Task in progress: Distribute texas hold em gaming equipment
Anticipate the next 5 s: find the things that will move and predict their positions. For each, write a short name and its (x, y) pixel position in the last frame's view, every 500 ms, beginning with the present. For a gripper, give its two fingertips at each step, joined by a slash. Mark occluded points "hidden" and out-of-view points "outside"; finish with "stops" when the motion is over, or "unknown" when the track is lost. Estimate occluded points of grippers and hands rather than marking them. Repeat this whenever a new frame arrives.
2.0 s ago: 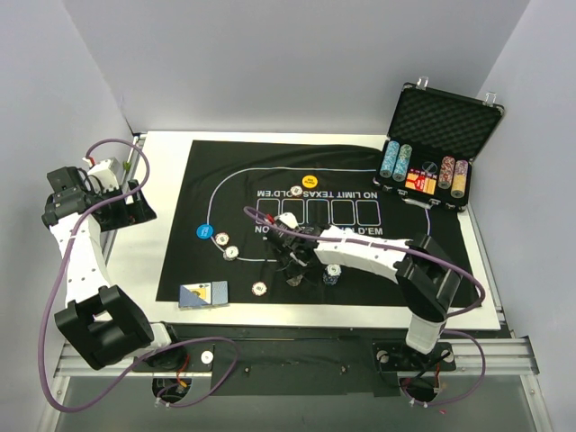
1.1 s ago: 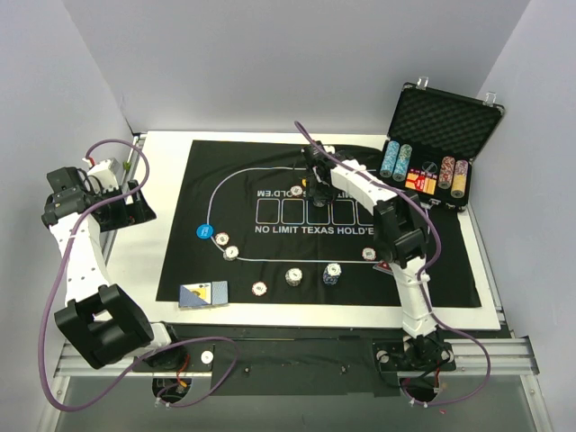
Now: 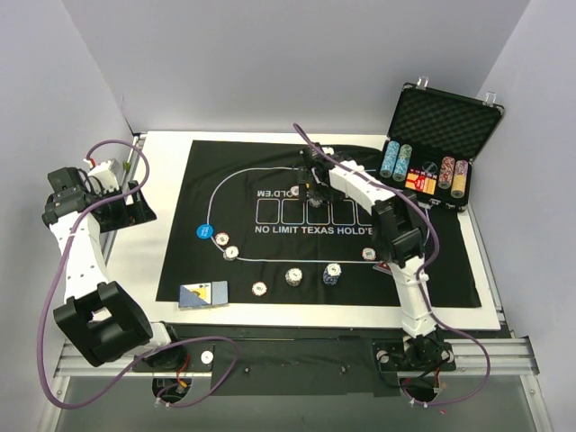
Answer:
gray and white poker chip: (293, 274) (293, 274) (293, 274) (293, 274) (299, 265) (305, 253) (321, 240) (351, 235) (379, 237) hidden hidden
right gripper: (305, 200)/(328, 200) (299, 222)/(321, 221) (293, 247)/(312, 245) (286, 272)/(303, 269) (291, 266)/(307, 263) (298, 254)/(313, 251) (314, 240)/(329, 238) (344, 235)/(359, 234) (367, 238)/(382, 236) (346, 242)/(362, 240) (324, 246)/(341, 243)

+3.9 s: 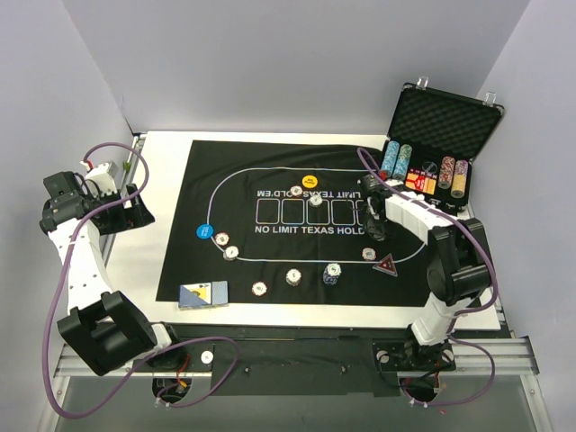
blue and white poker chip: (333, 270) (333, 270) (333, 270) (333, 270) (333, 270) (333, 270) (321, 261) (274, 245) (249, 240) (244, 240) (241, 238)
right gripper: (372, 238)/(386, 235) (350, 241)/(366, 239) (329, 245)/(346, 243) (316, 257)/(334, 254) (319, 262)/(336, 259) (322, 267)/(339, 263) (313, 263)/(329, 258) (267, 246)/(281, 242) (243, 243)/(256, 237) (241, 240)/(255, 233) (243, 233)/(259, 227)

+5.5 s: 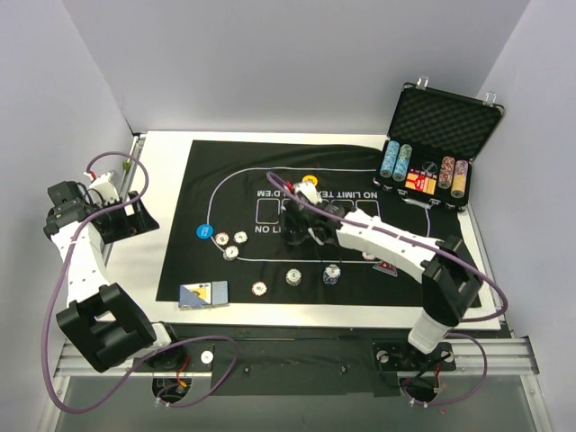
blue and white poker chip: (332, 272) (332, 272) (332, 272) (332, 272) (330, 264) (324, 214) (327, 196) stops
right gripper: (287, 245)/(304, 242) (309, 262)/(330, 258) (316, 269)/(340, 265) (323, 273)/(340, 268) (323, 266)/(338, 261) (317, 214)/(331, 213) (320, 195)/(335, 195) (324, 195)/(339, 196) (321, 209)/(342, 209) (321, 250)/(340, 248) (320, 273)/(340, 269)

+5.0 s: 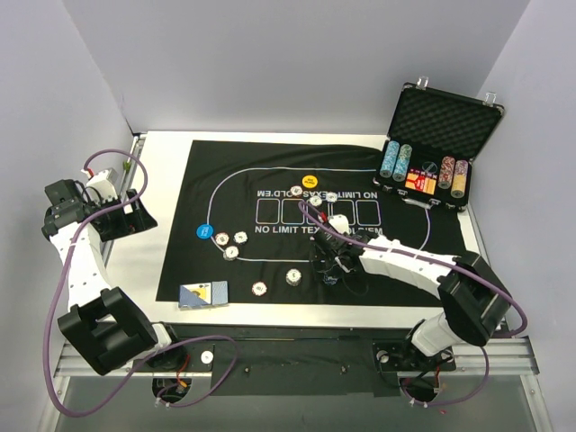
blue and white poker chip: (331, 274) (331, 274) (331, 274) (335, 260) (354, 241) stops
left gripper: (157, 225)/(144, 205) (157, 225)/(144, 205) (157, 226)/(145, 206) (159, 228)/(147, 209) (168, 238)/(160, 222) (188, 260)/(186, 244) (187, 291)/(192, 270) (183, 311)/(192, 280) (187, 309)/(193, 282) stops
right gripper: (320, 274)/(340, 270) (322, 276)/(341, 272) (323, 275)/(339, 272) (328, 261)/(343, 257) (347, 242)/(361, 240) (347, 237)/(363, 235) (338, 230)/(353, 222) (328, 225)/(332, 200) stops

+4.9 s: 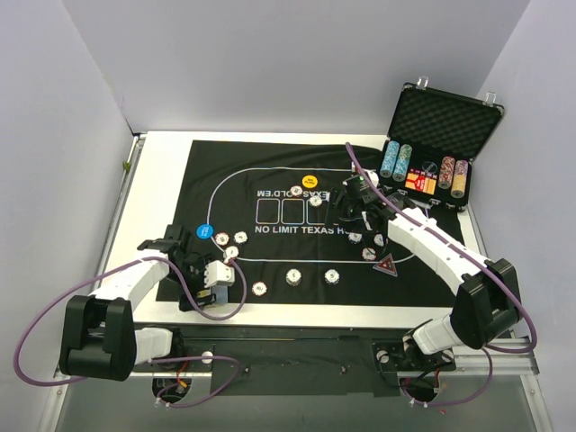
blue and yellow playing card box: (203, 294) (203, 294) (203, 285) (212, 250) (218, 233) (221, 231) (226, 230) (227, 225) stops
left gripper: (191, 311)/(195, 283) (191, 308)/(194, 284) (189, 300)/(193, 276) (200, 263)/(202, 239) (206, 246)/(207, 223) (208, 244)/(209, 221) (210, 242)/(211, 219) (211, 239)/(212, 215) (204, 238)/(205, 213) (205, 235)/(207, 212) (210, 238)/(208, 214)
right gripper: (326, 224)/(331, 198) (326, 224)/(330, 197) (316, 225)/(321, 198) (282, 228)/(282, 207) (258, 228)/(255, 207) (243, 229)/(242, 207) (237, 229)/(237, 211) (236, 227)/(236, 213) (240, 224)/(243, 209) stops

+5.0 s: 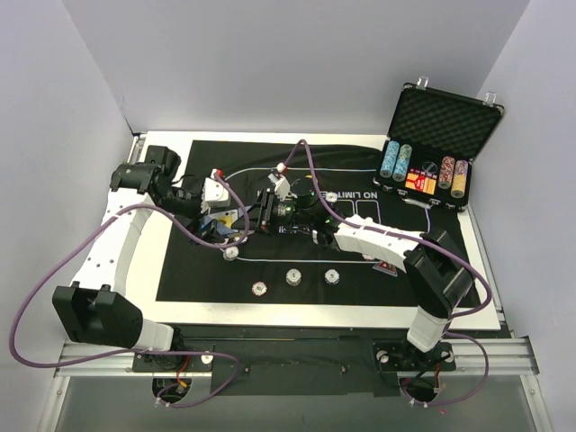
blue and yellow playing card box: (226, 221) (225, 222) (224, 221) (224, 223) (224, 224) (225, 227) (227, 228) (229, 231) (230, 233) (232, 236) (234, 240)
left gripper: (210, 239)/(208, 214) (209, 239)/(208, 215) (210, 238)/(209, 214) (210, 238)/(209, 215) (210, 239)/(209, 215) (210, 240)/(209, 217) (211, 241)/(210, 218) (213, 243)/(212, 220) (213, 244)/(212, 221) (213, 249)/(212, 225) (212, 254)/(212, 229)
right gripper: (242, 224)/(245, 212) (242, 224)/(245, 212) (236, 224)/(241, 208) (234, 227)/(239, 210) (234, 227)/(239, 210) (243, 221)/(244, 207) (251, 221)/(250, 210) (248, 228)/(247, 214) (249, 230)/(248, 217) (251, 233)/(250, 223) (252, 234)/(253, 226)

